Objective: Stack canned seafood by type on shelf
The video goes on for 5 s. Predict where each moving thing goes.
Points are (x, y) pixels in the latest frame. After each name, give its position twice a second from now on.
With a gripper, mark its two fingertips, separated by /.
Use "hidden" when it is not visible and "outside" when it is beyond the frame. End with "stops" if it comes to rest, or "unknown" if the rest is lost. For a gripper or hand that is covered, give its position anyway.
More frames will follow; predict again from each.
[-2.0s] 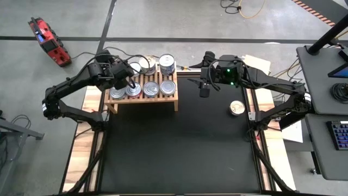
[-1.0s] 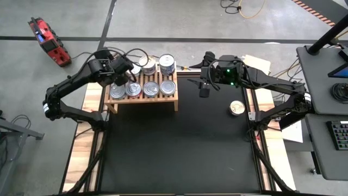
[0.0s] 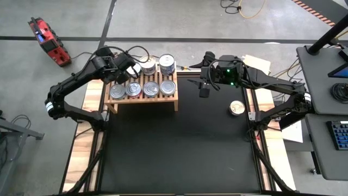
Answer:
left gripper: (108, 62)/(123, 60) (107, 63)/(122, 60) (107, 63)/(122, 60) (107, 63)/(122, 60) (107, 63)/(122, 60) (107, 63)/(122, 60) (107, 63)/(122, 60) (107, 63)/(122, 60) (107, 63)/(122, 60) (106, 63)/(124, 60) (114, 62)/(130, 63)

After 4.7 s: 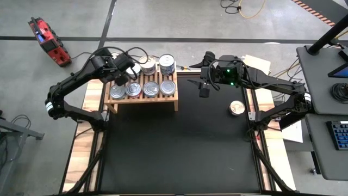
gold-lidded can with red and blue label: (237, 108) (237, 108) (237, 108) (237, 108) (237, 108) (237, 108) (236, 108) (235, 109) (234, 110) (228, 112) (221, 115)
left gripper: (105, 63)/(125, 60) (120, 61)/(134, 64) (134, 60)/(144, 68) (153, 62)/(160, 75) (166, 73)/(170, 84) (166, 72)/(170, 80) (160, 65)/(165, 72) (160, 64)/(166, 71) (160, 63)/(166, 70) (162, 64)/(168, 71) (164, 65)/(170, 72)
right gripper: (189, 67)/(187, 79) (196, 71)/(194, 86) (204, 76)/(201, 93) (212, 81)/(208, 100) (221, 89)/(215, 105) (229, 95)/(223, 109) (235, 100)/(229, 113) (236, 101)/(229, 114) (236, 103)/(228, 115) (230, 105)/(224, 116) (223, 108)/(218, 118)

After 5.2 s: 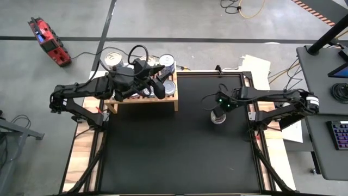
gold-lidded can with red and blue label: (218, 117) (213, 119) (204, 123) (202, 125) stops
left gripper: (165, 66)/(171, 73) (165, 66)/(171, 73) (173, 86)/(177, 93) (185, 114)/(189, 122) (191, 120)/(199, 130) (193, 120)/(203, 130) (195, 118)/(202, 132) (197, 117)/(201, 133) stops
right gripper: (220, 109)/(215, 119) (213, 111)/(212, 122) (206, 114)/(211, 125) (210, 111)/(216, 125) (217, 105)/(221, 125) (221, 106)/(224, 126) (221, 106)/(224, 126) (221, 106)/(224, 126) (221, 106)/(223, 126) (220, 106)/(222, 126) (218, 106)/(220, 125)

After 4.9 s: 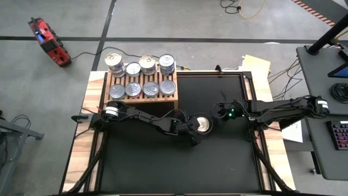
right gripper: (217, 106)/(220, 125) (219, 108)/(220, 126) (217, 108)/(219, 126) (216, 108)/(219, 126) (214, 108)/(217, 127) (211, 109)/(215, 128) (210, 109)/(214, 128) (208, 110)/(213, 130) (207, 111)/(213, 131) (198, 114)/(214, 133) (193, 115)/(210, 132)

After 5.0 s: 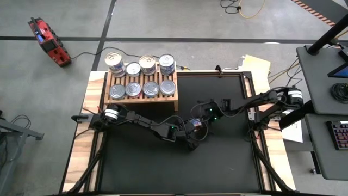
gold-lidded can with red and blue label: (195, 126) (197, 123) (195, 120) (189, 115) (183, 110) (182, 100) (187, 91) (189, 87) (188, 86) (186, 87) (184, 89)
left gripper: (196, 119)/(199, 134) (193, 118)/(197, 134) (188, 114)/(192, 129) (178, 104)/(183, 117) (164, 89)/(163, 102) (163, 82)/(163, 89) (172, 85)/(172, 93) (175, 85)/(176, 95) (175, 83)/(177, 93) (178, 82)/(178, 92) (184, 87)/(181, 97)
right gripper: (193, 115)/(210, 132) (194, 115)/(207, 129) (193, 114)/(202, 124) (190, 113)/(195, 118) (186, 110)/(190, 113) (184, 100)/(189, 105) (191, 91)/(195, 97) (193, 86)/(196, 94) (191, 85)/(195, 93) (189, 86)/(193, 94) (188, 88)/(191, 96)

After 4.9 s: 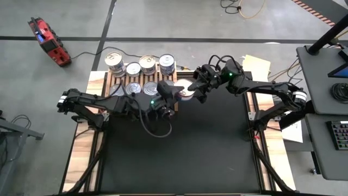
gold-lidded can with red and blue label: (184, 89) (182, 87) (178, 83) (169, 78) (163, 76) (166, 74) (166, 72) (166, 68) (167, 61) (165, 56) (155, 57)
left gripper: (184, 88)/(182, 97) (182, 85)/(180, 95) (176, 80)/(175, 92) (164, 73)/(165, 87) (156, 71)/(160, 84) (159, 69)/(162, 82) (160, 66)/(162, 80) (162, 62)/(163, 76) (154, 55)/(161, 68) (139, 45)/(151, 57) (121, 39)/(132, 47)
right gripper: (188, 89)/(192, 96) (188, 84)/(190, 95) (189, 79)/(187, 87) (191, 68)/(189, 74) (190, 58)/(193, 73) (181, 59)/(184, 76) (172, 60)/(176, 76) (167, 60)/(174, 74) (168, 54)/(172, 67) (168, 49)/(168, 62) (157, 51)/(158, 62)

